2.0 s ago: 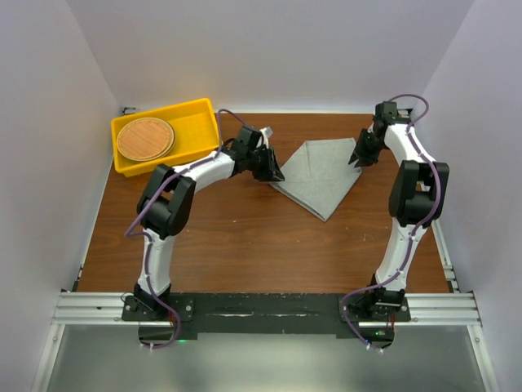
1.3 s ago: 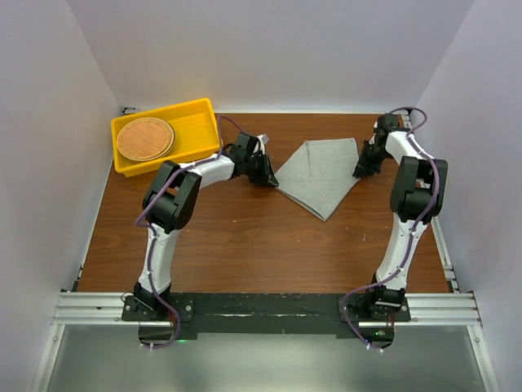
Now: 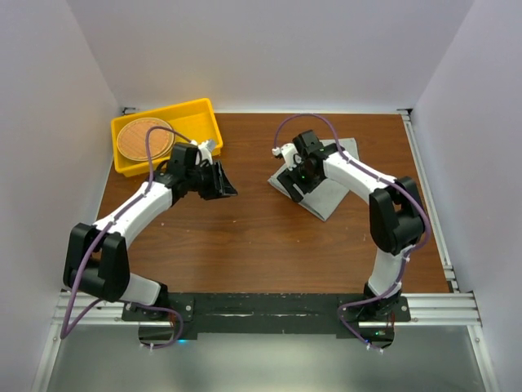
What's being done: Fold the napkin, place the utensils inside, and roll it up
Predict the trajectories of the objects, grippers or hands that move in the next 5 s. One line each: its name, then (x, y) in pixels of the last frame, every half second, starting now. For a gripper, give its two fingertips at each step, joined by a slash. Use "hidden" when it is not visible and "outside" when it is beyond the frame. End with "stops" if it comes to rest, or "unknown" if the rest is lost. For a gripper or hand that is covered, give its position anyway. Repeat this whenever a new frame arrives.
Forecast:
grey cloth napkin: (321, 173) (321, 173) (321, 173) (321, 174) (321, 175) (318, 177) (305, 188) (301, 191) stops
robot's left gripper: (230, 195)/(236, 193) (227, 195)/(233, 193) (225, 194)/(231, 192) (221, 198)/(227, 196) (221, 198)/(226, 196) (217, 203)/(222, 200) (230, 211)/(237, 202) (247, 208)/(255, 195) (255, 208)/(262, 193) (259, 207)/(266, 194) (264, 202)/(267, 196)
robot's right gripper: (294, 201)/(308, 187) (292, 209)/(305, 196) (296, 205)/(304, 198) (297, 205)/(303, 199) (303, 201)/(304, 200) (297, 205)/(297, 205) (278, 213)/(278, 213) (274, 215)/(274, 215) (273, 215)/(273, 215) (274, 212)/(274, 212) (272, 210)/(272, 210)

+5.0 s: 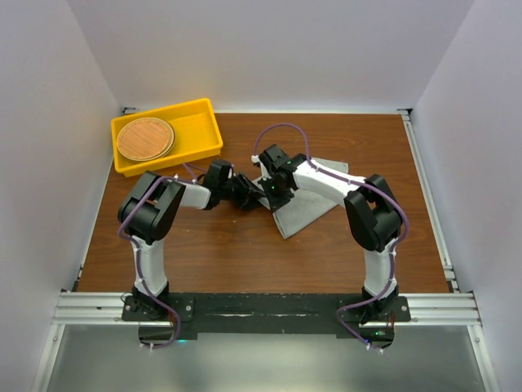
robot's left gripper: (263, 203)/(267, 196) (265, 200)/(265, 199) (265, 200)/(265, 200) (265, 200)/(265, 200) (265, 200)/(265, 200) (265, 200)/(265, 200) (264, 200)/(265, 199) (256, 196)/(262, 189) (255, 195)/(256, 194) stops
robot's right gripper: (273, 210)/(273, 210) (270, 213)/(274, 211) (261, 225)/(273, 215) (267, 231)/(278, 221) (267, 229)/(278, 217) (272, 228)/(279, 220) (278, 223)/(278, 223) (279, 221)/(279, 221) (278, 220)/(280, 218) (260, 206)/(271, 198) (262, 212)/(270, 206)

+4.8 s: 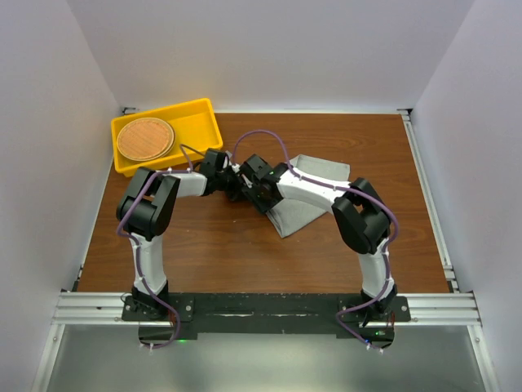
grey cloth napkin: (301, 189) (301, 189) (301, 189) (301, 189) (302, 189) (304, 190) (307, 190) (309, 190) stops
robot's left gripper: (255, 195)/(256, 195) (255, 195)/(256, 195) (255, 195)/(255, 194) (248, 194)/(256, 188) (240, 192)/(246, 189) (253, 203)/(257, 202) (268, 198)/(271, 196) (279, 195)/(281, 194) stops
robot's right gripper: (262, 211)/(271, 204) (265, 214)/(271, 208) (267, 212)/(268, 210) (269, 210)/(269, 210) (275, 211)/(275, 211) (282, 203)/(282, 203) (286, 206)/(286, 206) (288, 205)/(288, 205) (287, 204)/(291, 204) (292, 204)/(305, 199) (294, 221)/(305, 215)

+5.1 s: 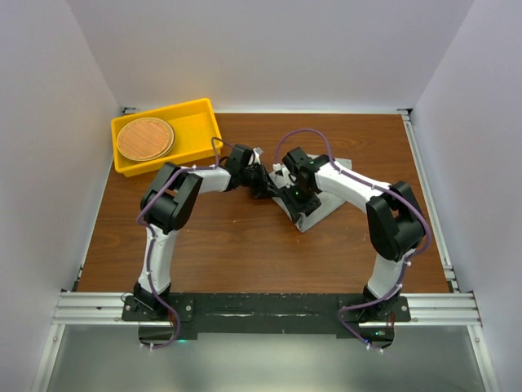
robot's left gripper: (281, 195)/(281, 195) (281, 195)/(281, 195) (281, 195)/(281, 195) (280, 195)/(280, 195) (280, 195)/(280, 195) (280, 195)/(280, 195) (279, 195)/(279, 195) (279, 195)/(279, 195) (279, 195)/(279, 195) (277, 193)/(277, 193) (252, 180)/(259, 174)
robot's right gripper: (294, 221)/(306, 215) (303, 221)/(304, 220) (293, 208)/(303, 203) (277, 200)/(281, 198) (281, 208)/(288, 203) (279, 207)/(287, 200) (278, 205)/(290, 196) (281, 214)/(289, 207) (283, 216)/(291, 207) (288, 208)/(290, 205) (285, 206)/(287, 204)

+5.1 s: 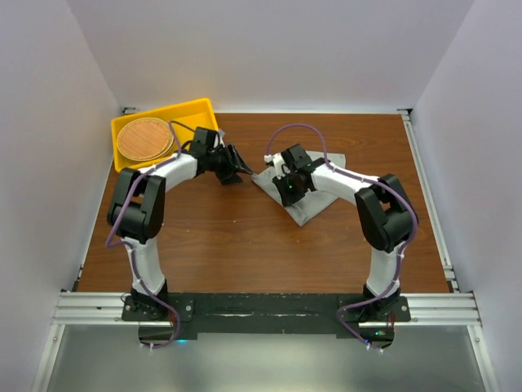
robot's left gripper: (243, 180)/(252, 173) (258, 199)/(266, 193) (271, 184)/(271, 184) (272, 186)/(272, 186) (272, 186)/(272, 186) (272, 186)/(272, 186) (272, 186)/(272, 186) (271, 186)/(271, 186) (263, 183)/(271, 176) (253, 193)/(264, 182) (263, 195)/(270, 186)
robot's right gripper: (284, 205)/(286, 204) (283, 205)/(284, 204) (282, 205)/(283, 205) (275, 208)/(286, 200) (269, 187)/(292, 171) (273, 205)/(283, 198) (275, 207)/(284, 200) (280, 203)/(286, 199) (281, 199)/(281, 199) (279, 198)/(279, 198) (274, 200)/(274, 200)

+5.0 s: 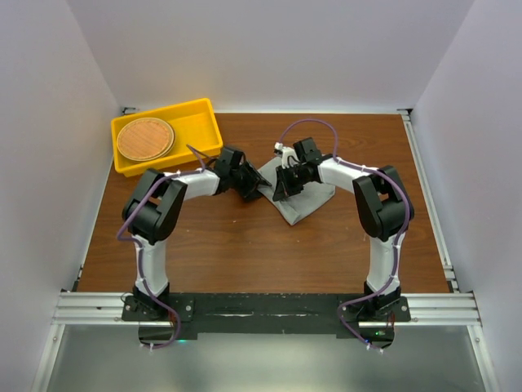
robot's left gripper: (262, 195)/(270, 186) (264, 193)/(266, 191) (266, 193)/(266, 193) (267, 195)/(268, 195) (267, 196)/(267, 196) (265, 196)/(266, 195) (261, 199)/(268, 193) (263, 196)/(269, 192) (277, 191)/(277, 191) stops
robot's right gripper: (274, 200)/(274, 200) (275, 200)/(275, 200) (274, 201)/(275, 201) (270, 206)/(279, 200) (269, 212)/(282, 205) (274, 208)/(275, 208) (274, 210)/(275, 210) (276, 213)/(277, 213) (278, 212)/(278, 213) (279, 212)/(279, 213) (283, 210)/(291, 211)

